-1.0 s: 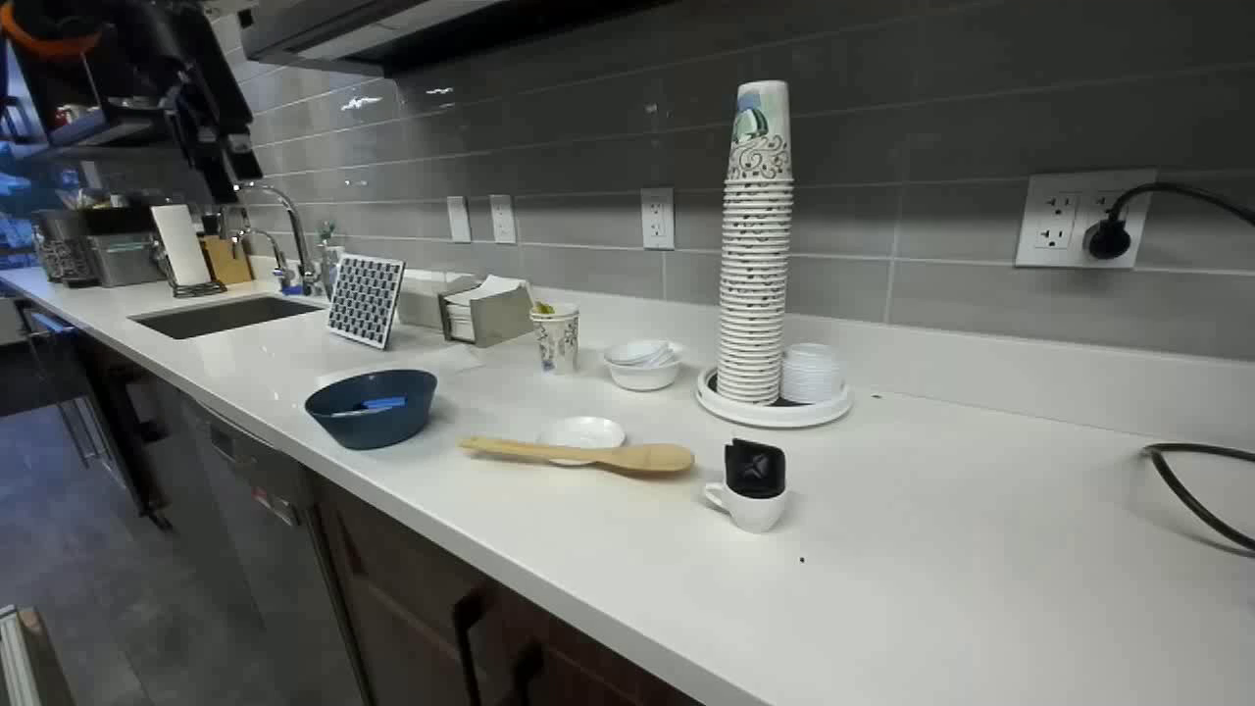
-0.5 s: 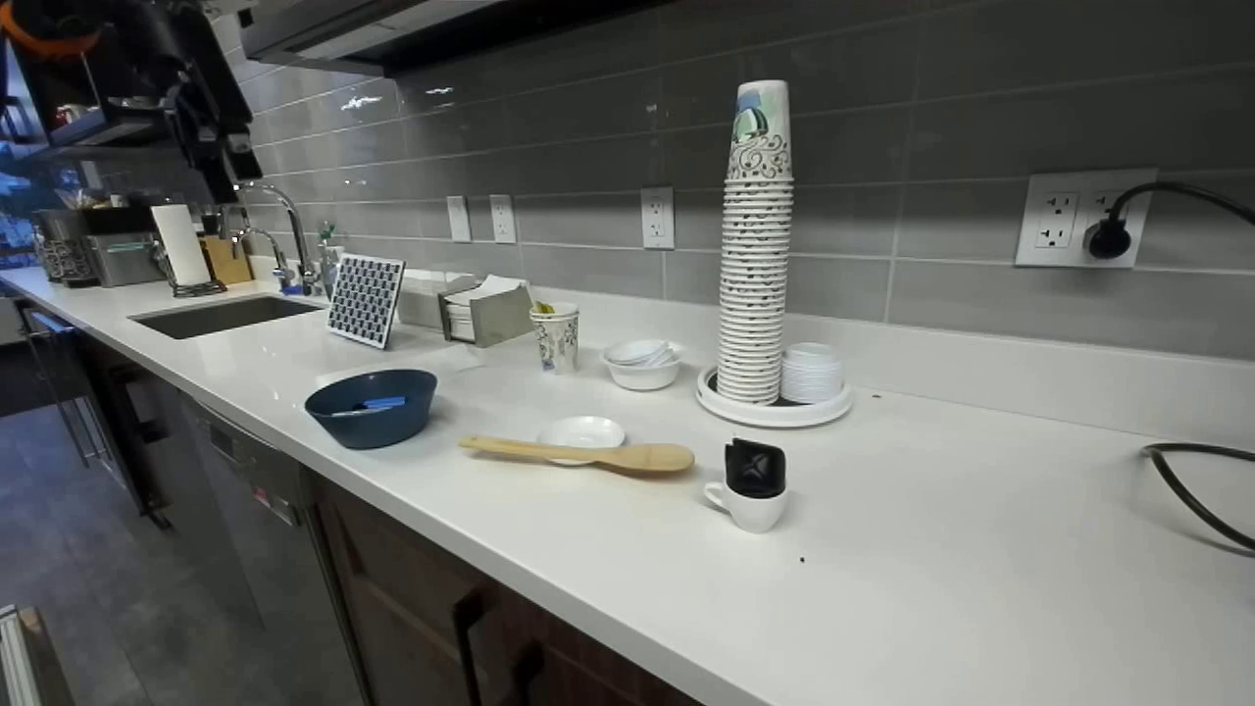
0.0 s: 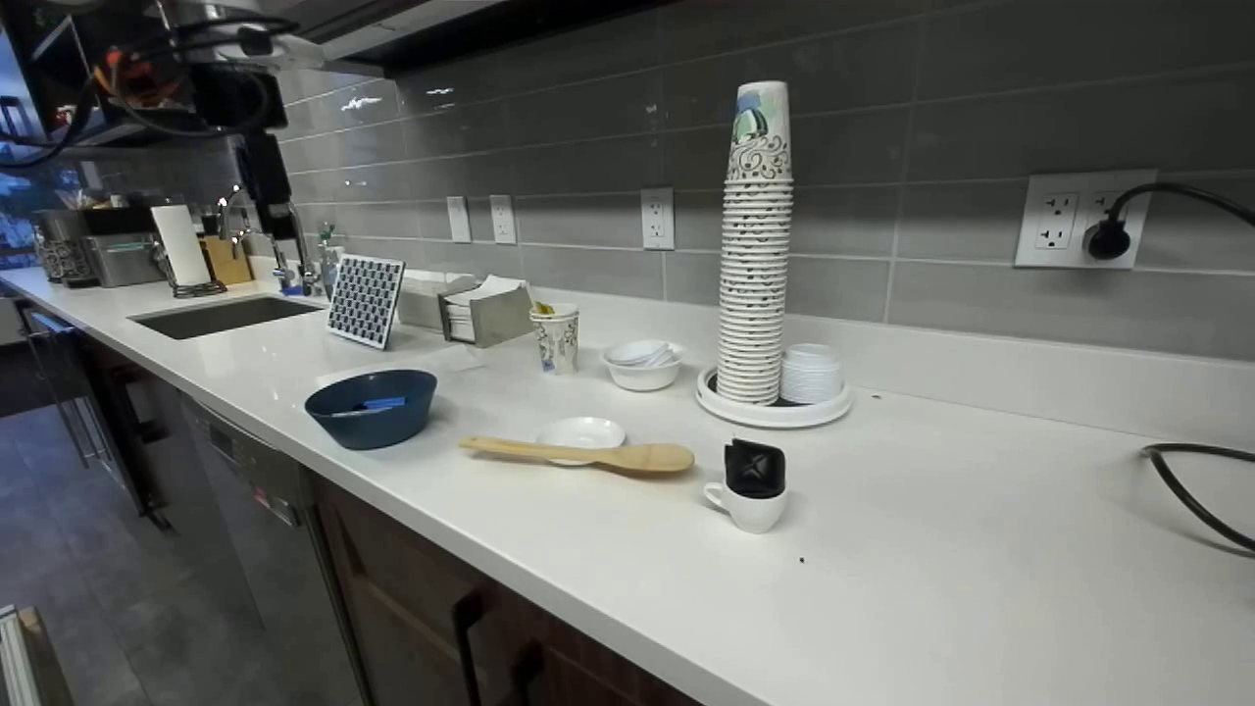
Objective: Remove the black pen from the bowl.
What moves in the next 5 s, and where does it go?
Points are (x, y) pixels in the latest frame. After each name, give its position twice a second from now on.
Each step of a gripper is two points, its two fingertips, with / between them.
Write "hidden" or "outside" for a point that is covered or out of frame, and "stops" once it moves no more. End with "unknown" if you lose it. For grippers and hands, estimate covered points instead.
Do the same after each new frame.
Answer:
black pen: (373, 410) (373, 410) (373, 410) (373, 410) (373, 410) (373, 410) (379, 408) (389, 366) (408, 380) (427, 383) (516, 390)
gripper: (287, 238)/(277, 233) (317, 317)/(328, 301) (335, 331)/(348, 312) (364, 385)/(382, 360) (362, 410)/(372, 396) (366, 421)/(376, 409) (372, 419)/(375, 416) (384, 376)/(387, 372) (397, 389)/(403, 385) (416, 393)/(423, 389) (502, 401)/(510, 396)

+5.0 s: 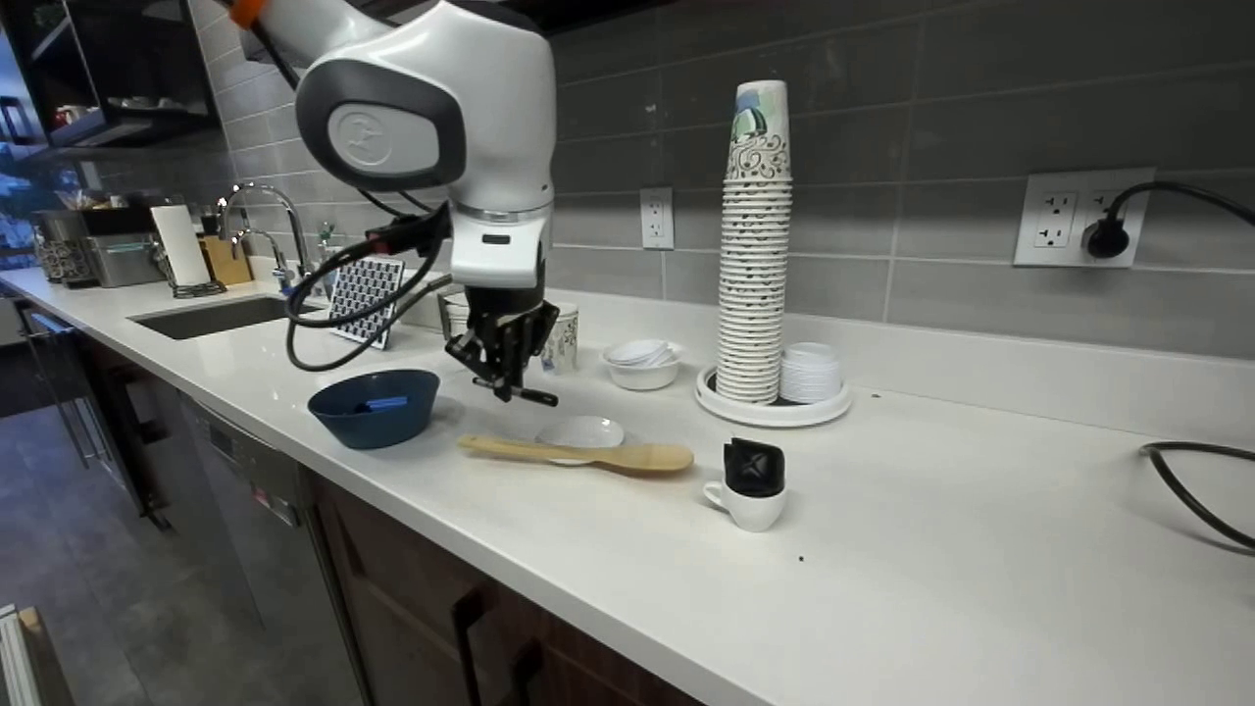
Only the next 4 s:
black pen: (516, 390) (522, 383) (540, 388) (566, 398) (583, 407) (579, 413) (570, 421) (560, 429) (555, 433)
gripper: (502, 401)/(510, 396) (509, 387)/(516, 384) (534, 398)/(540, 395) (558, 417)/(562, 413) (574, 420)/(578, 415) (569, 426)/(572, 422) (564, 434)/(567, 430) (556, 444)/(564, 433) (549, 419)/(567, 393)

